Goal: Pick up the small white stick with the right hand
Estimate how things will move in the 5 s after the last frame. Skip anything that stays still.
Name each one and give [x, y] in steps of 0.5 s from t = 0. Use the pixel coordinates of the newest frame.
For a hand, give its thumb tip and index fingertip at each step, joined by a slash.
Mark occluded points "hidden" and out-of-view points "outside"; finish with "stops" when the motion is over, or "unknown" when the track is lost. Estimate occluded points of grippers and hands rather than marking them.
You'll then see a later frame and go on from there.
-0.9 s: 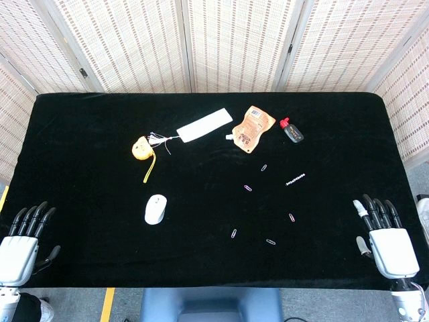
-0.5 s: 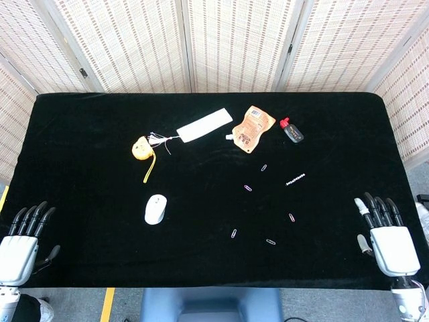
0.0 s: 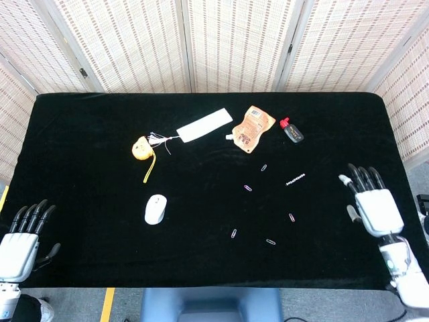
small white beaded stick: [296, 179] [296, 179] [296, 179] [296, 179] [296, 179] [295, 180] [295, 180] [294, 178] [293, 177] [285, 173] [279, 168]
left robot hand: [59, 244]/[54, 206] [56, 244]/[51, 206] [55, 243]/[50, 205] [54, 244]/[49, 205] [53, 244]/[47, 205] [52, 244]/[45, 205] [50, 245]/[43, 206] [50, 245]/[42, 206] [50, 244]/[43, 205] [50, 244]/[42, 205] [45, 244]/[37, 204]
right robot hand: [349, 206]/[340, 176] [325, 184]/[320, 171] [312, 182]/[307, 172] [304, 181]/[300, 172] [303, 180]/[299, 172] [302, 180]/[299, 176] [301, 180]/[299, 176] [301, 178]/[299, 175] [300, 177]/[298, 173] [293, 173]/[291, 169] [286, 168]/[284, 164]

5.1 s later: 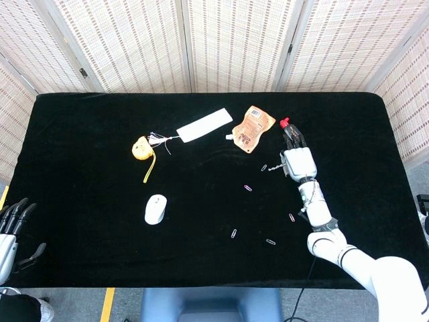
small white beaded stick: [278, 167] [270, 166] [265, 166] [255, 171] [251, 176] [257, 181] [269, 179] [300, 181] [320, 190] stops
silver paper clip: [264, 168] [261, 168] [256, 169] [247, 175] [242, 180] [248, 186] [259, 184] [287, 185] [307, 193] [311, 195] [313, 195]
pink paper clip: [248, 188] [248, 188] [248, 188] [248, 188] [248, 188] [249, 187] [259, 184] [288, 185] [307, 193] [311, 195] [313, 196]
right robot hand: [285, 167]/[283, 164] [278, 166]/[276, 162] [271, 166]/[270, 163] [261, 170]/[259, 167] [257, 176]/[255, 172] [263, 181]/[260, 177] [275, 179]/[272, 175] [306, 181]/[304, 177] [326, 190]/[325, 186] [329, 192]/[326, 176] [332, 193]/[327, 160]

